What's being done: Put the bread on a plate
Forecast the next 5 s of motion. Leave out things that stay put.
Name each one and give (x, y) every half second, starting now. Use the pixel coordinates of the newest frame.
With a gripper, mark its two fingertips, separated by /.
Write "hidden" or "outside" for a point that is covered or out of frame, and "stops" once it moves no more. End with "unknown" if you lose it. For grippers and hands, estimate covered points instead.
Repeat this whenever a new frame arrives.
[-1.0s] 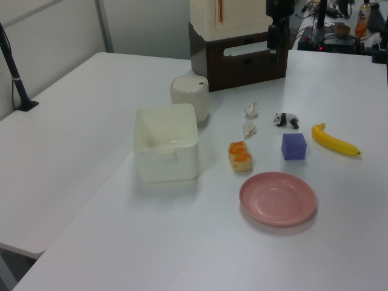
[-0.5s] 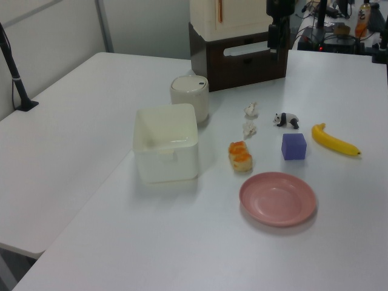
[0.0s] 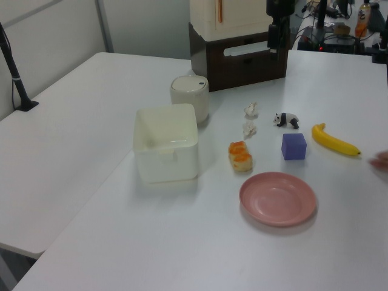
orange-topped bread loaf: (240, 156) (240, 156) (240, 156) (240, 156) (240, 156) (240, 156) (240, 156) (239, 157) (240, 158) (239, 154) (250, 167)
yellow banana: (333, 142) (318, 133) stops
gripper: (282, 48)/(274, 60) (282, 48)/(274, 60) (282, 46)/(274, 58) (280, 52)/(269, 64) (263, 81)/(247, 92) (253, 114)/(231, 123) (251, 142)/(226, 148) (246, 158)/(226, 162) (241, 159)/(234, 161) (242, 155)/(237, 159) (250, 165)/(246, 170)

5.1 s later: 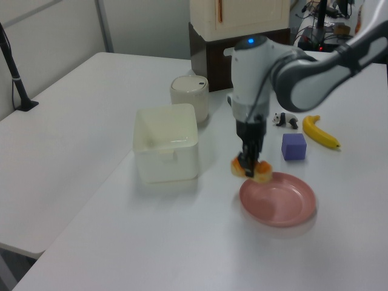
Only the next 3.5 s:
orange-topped bread loaf: (252, 169) (270, 190) (275, 203) stops
gripper: (252, 169)/(249, 174) (271, 189)/(268, 198) (279, 179)/(272, 201) (273, 146)/(267, 166) (286, 81)/(279, 95) (294, 61)/(285, 75) (300, 45)/(290, 58) (303, 47)/(293, 60)

